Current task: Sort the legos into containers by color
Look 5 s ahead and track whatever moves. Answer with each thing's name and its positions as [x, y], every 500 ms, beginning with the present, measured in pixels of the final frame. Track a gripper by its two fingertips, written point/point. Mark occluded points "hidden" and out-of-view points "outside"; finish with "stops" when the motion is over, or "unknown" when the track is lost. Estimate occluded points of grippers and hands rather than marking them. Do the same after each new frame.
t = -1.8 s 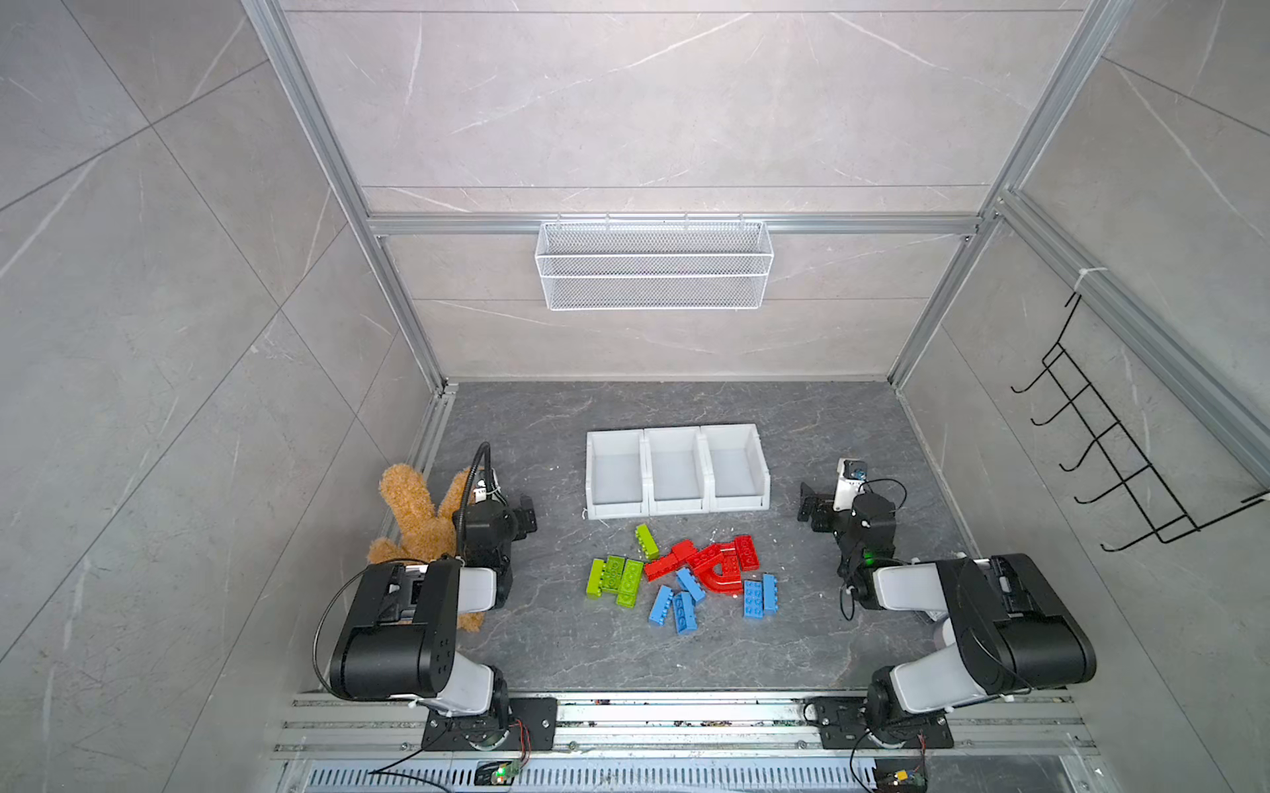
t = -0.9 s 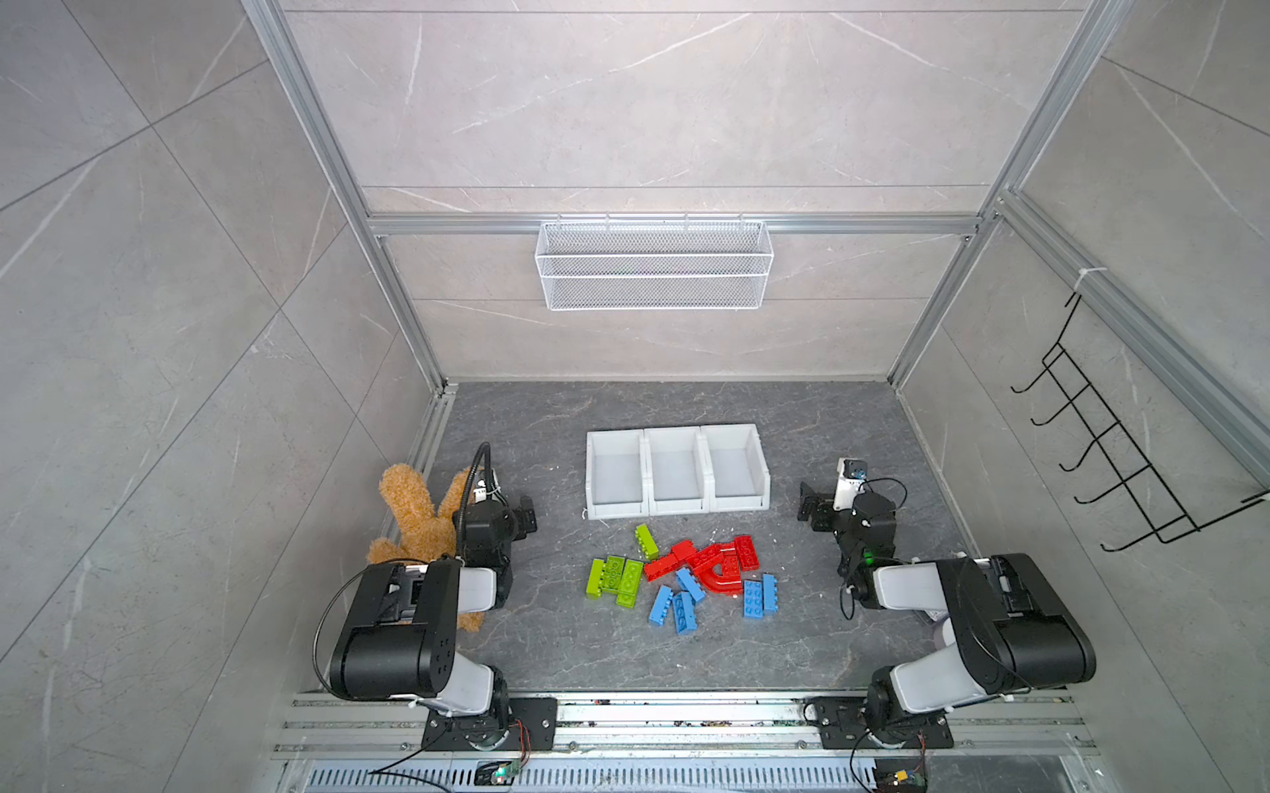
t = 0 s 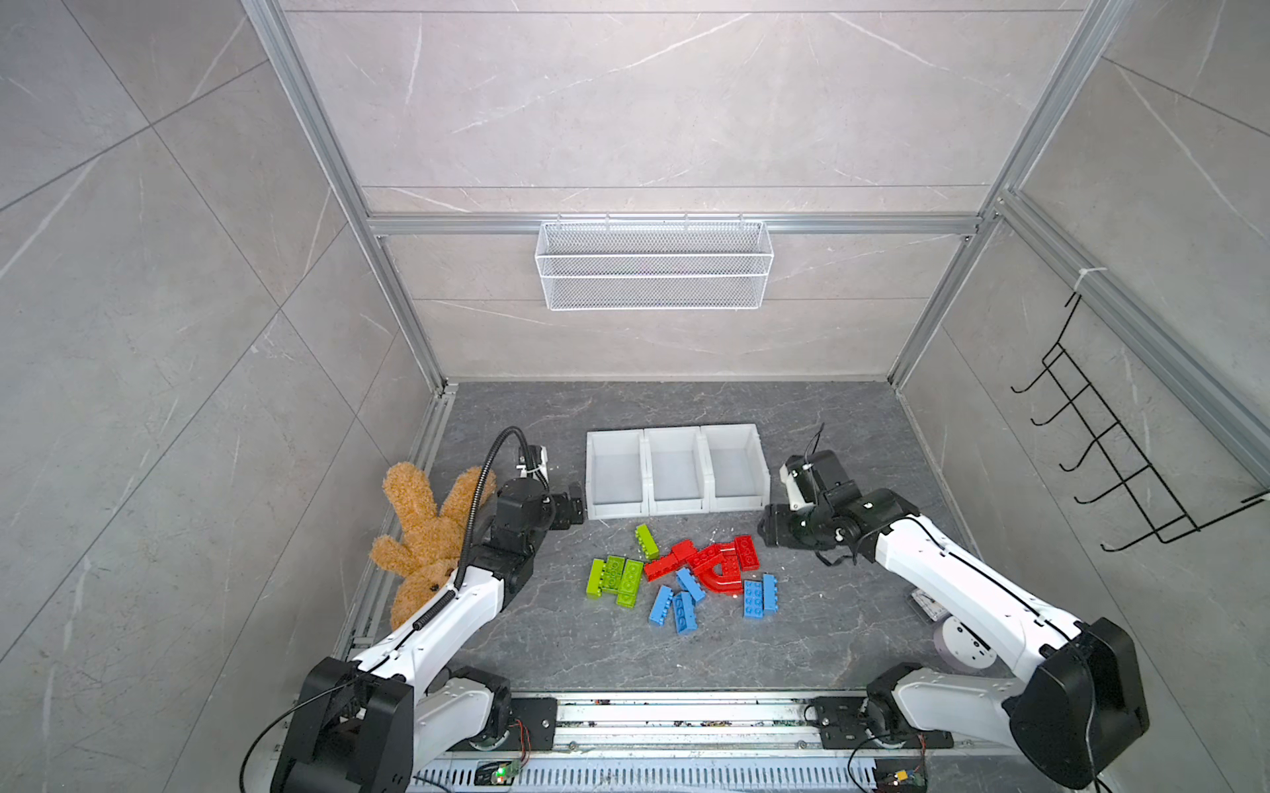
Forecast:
blue lego brick: [770, 593] [770, 593] [770, 593] hidden hidden [744, 468] stops
robot's right gripper: [760, 529]/[790, 532] [759, 598]/[786, 600] [761, 597]/[780, 598] [768, 597]/[781, 597] [769, 526]/[782, 527] [735, 464]/[747, 463] [725, 459]/[751, 456] [753, 549]/[776, 547] [748, 565]/[771, 563] stops

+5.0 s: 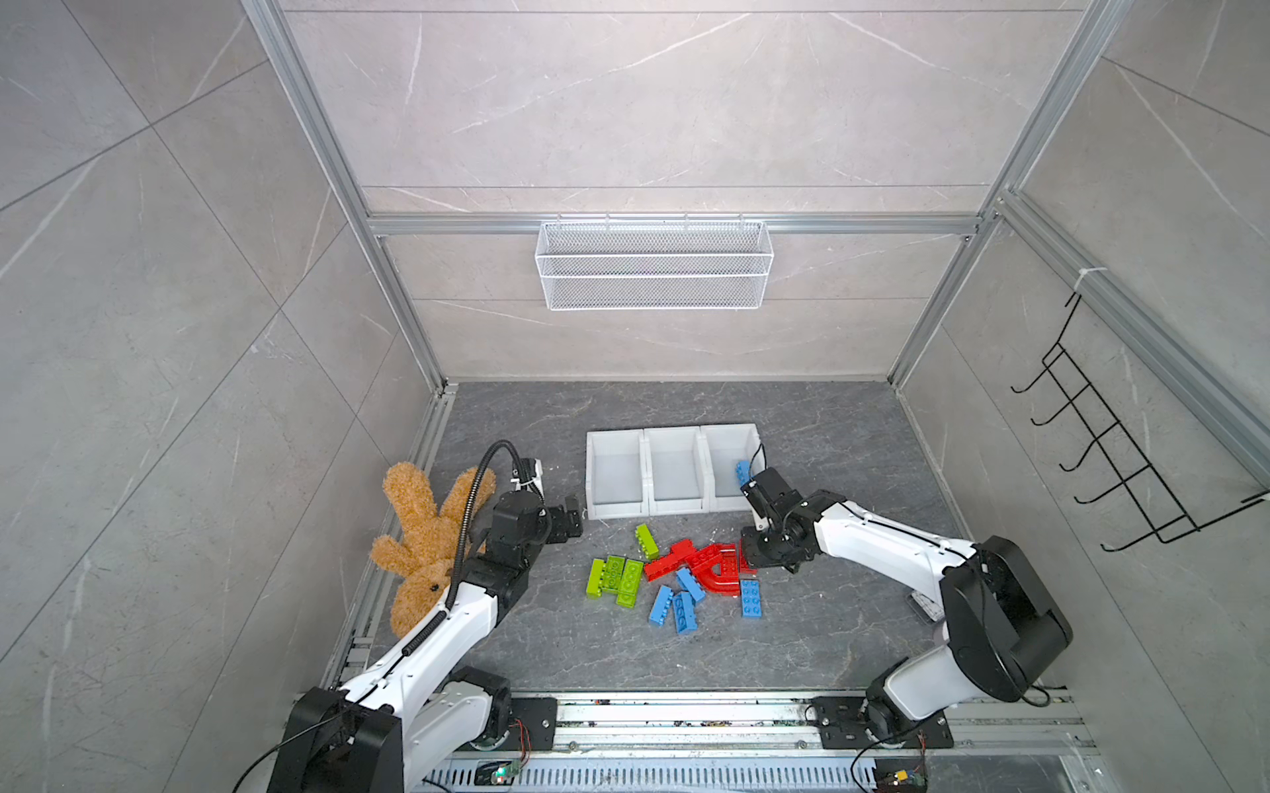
red lego brick: [748, 557] [746, 557] [744, 534] [732, 496] [699, 489] [673, 484] stops
robot's right gripper: [745, 557]/[766, 555] [739, 549]/[760, 548] [743, 552]/[759, 551] [720, 490]/[735, 489] [672, 470]/[687, 467] [690, 491]/[714, 486] [743, 613]/[772, 607] [734, 611]/[759, 608] [762, 596]/[780, 595] [740, 493]/[756, 491] [726, 484]/[747, 482]

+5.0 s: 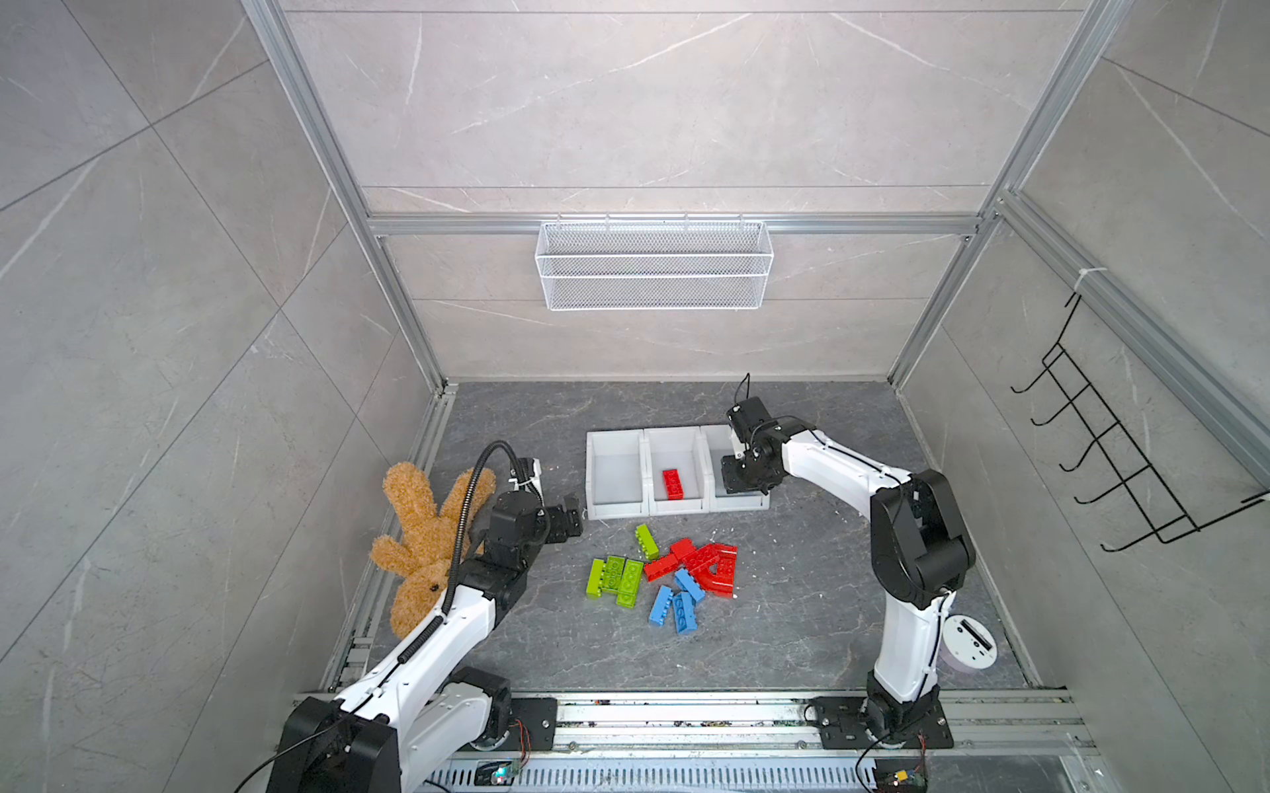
long red lego brick: [704, 559] [704, 559] [702, 558] [701, 557] [701, 558] [699, 560] [693, 541] [684, 506] [682, 484] stops
robot's right gripper: [726, 484]/[747, 482] [727, 502]/[752, 502] [710, 555]/[731, 561] [706, 546]/[724, 551] [701, 548]/[719, 554] [696, 551]/[712, 557] [697, 554]/[707, 558] [689, 505]/[699, 507] [677, 461]/[693, 462] [715, 511]/[738, 512] [716, 578]/[743, 579]

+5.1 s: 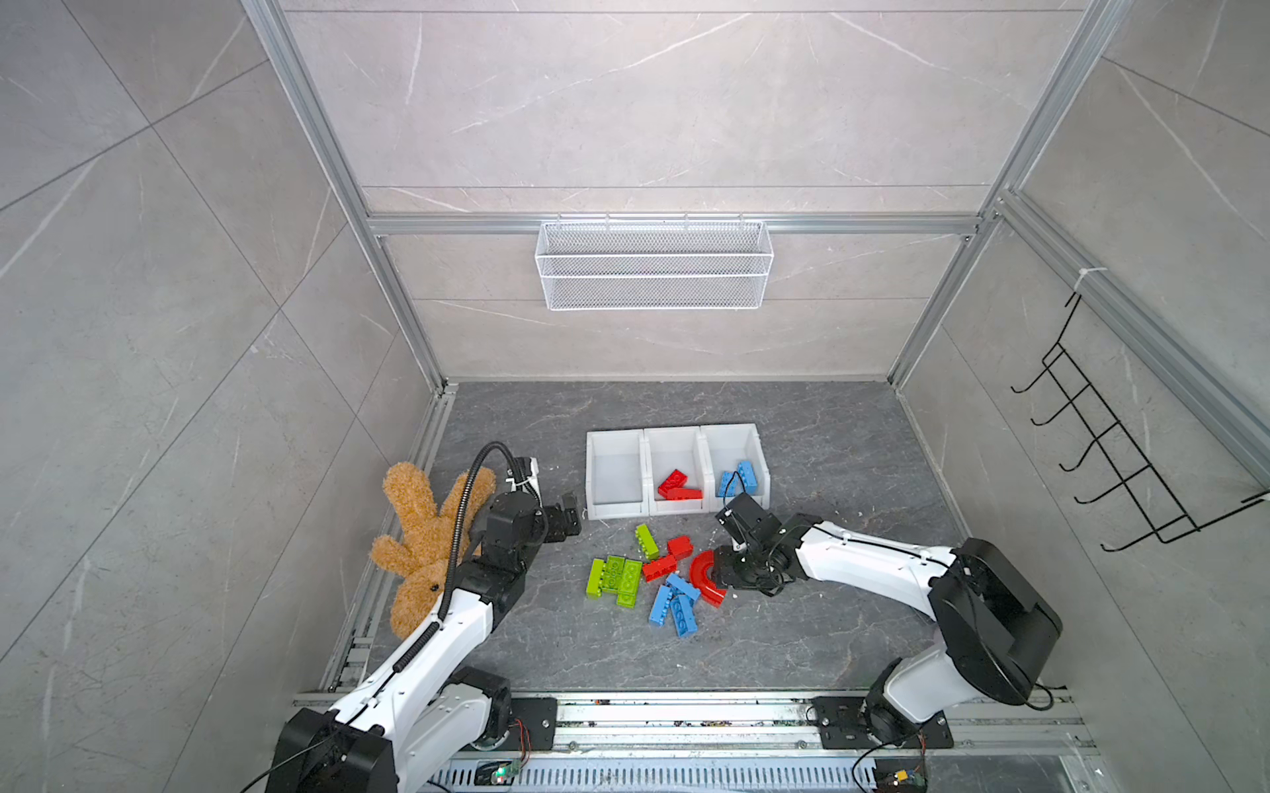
red arch lego piece: [714, 577] [718, 577] [714, 539] [681, 474] [677, 470] stops
robot's right gripper: [714, 578]/[740, 579] [718, 573]/[739, 574] [714, 536]/[731, 535] [680, 470]/[696, 468] [670, 468]/[693, 465] [689, 586]/[712, 580] [676, 614]/[699, 609] [675, 615]/[696, 611] [689, 608]/[703, 606] [683, 597]/[705, 591] [681, 625]/[700, 618]

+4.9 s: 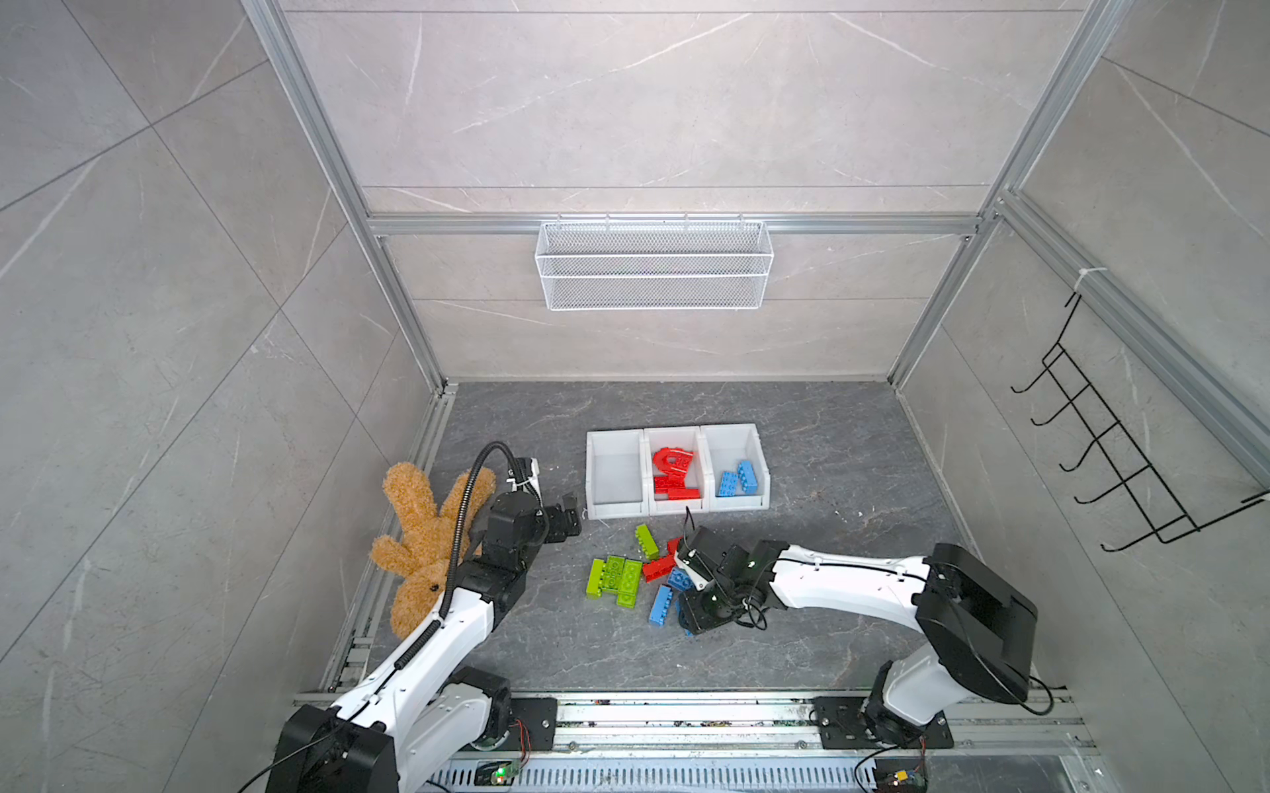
blue lego brick: [689, 615] [696, 567] [712, 492] [720, 473] [718, 468] [718, 468] [718, 468] hidden [718, 468] stops
blue lego brick: [685, 581] [685, 581] [685, 581] [685, 581] [685, 581] hidden [687, 583] [709, 529] [726, 488] [735, 474] [738, 476]
robot's right gripper: [681, 623]/[702, 615] [686, 616]/[698, 612] [708, 494]/[719, 493] [717, 477]/[740, 475] [686, 563]/[706, 551] [677, 587]/[697, 572] [681, 585]/[694, 575] [701, 540]/[712, 536] [728, 469]/[741, 468] [720, 487]/[744, 487] [661, 602]/[687, 596]

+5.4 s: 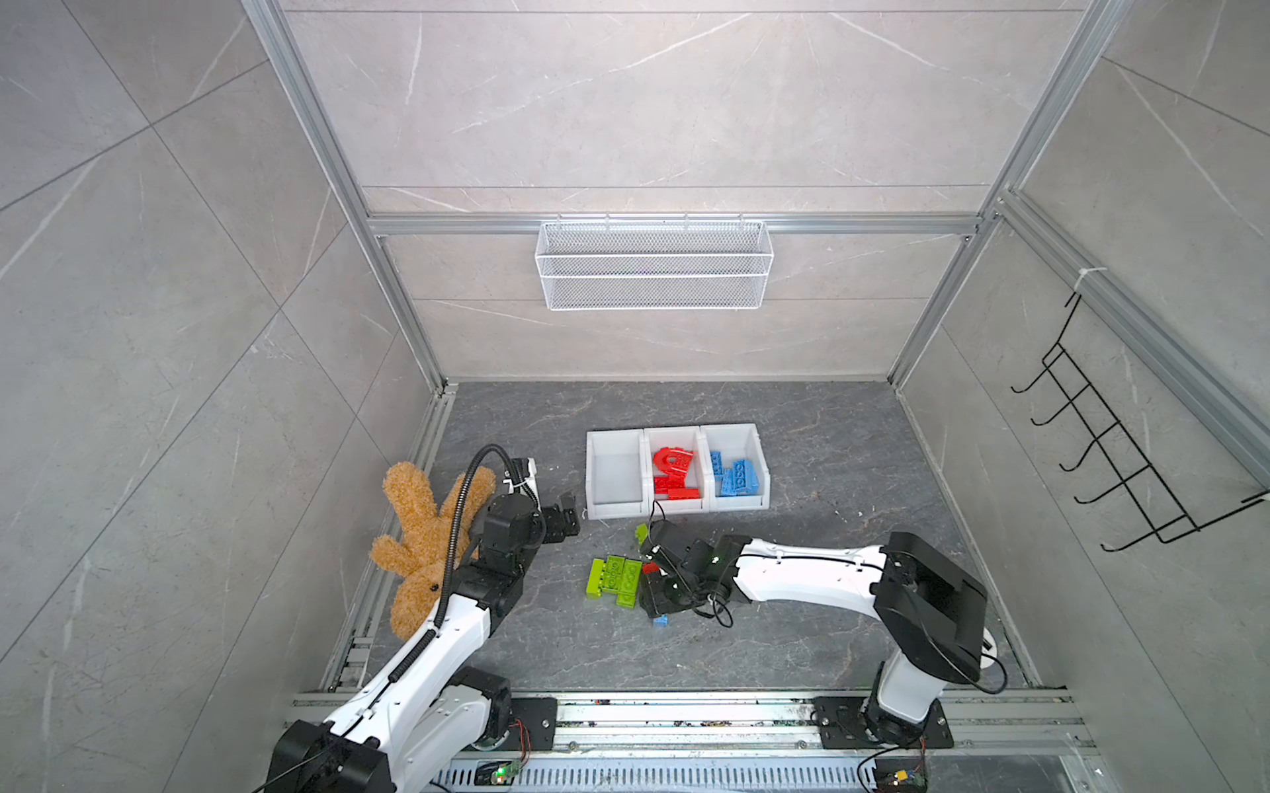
blue lego brick: [661, 605] [662, 603] [699, 542] [725, 497] [731, 482] stops
green lego brick: [595, 577] [595, 577] [595, 577] [595, 577] [595, 577] [595, 577] [595, 577] hidden hidden hidden [613, 496]
robot's left gripper: [523, 497]/[571, 492] [524, 497]/[572, 492] [523, 497]/[571, 492] [521, 503]/[568, 498] [556, 533]/[596, 531] [574, 570]/[603, 570] [584, 575]/[599, 576] [578, 575]/[594, 575] [586, 556]/[597, 556] [604, 487]/[614, 488] [604, 481]/[633, 486]
robot's right gripper: [641, 602]/[669, 596] [661, 606]/[676, 601] [693, 542]/[705, 541] [733, 483]/[744, 483] [725, 468]/[749, 467] [737, 487]/[759, 486] [733, 499]/[755, 498] [733, 501]/[754, 501] [735, 502]/[756, 502] [737, 514]/[758, 515] [740, 515]/[760, 515]

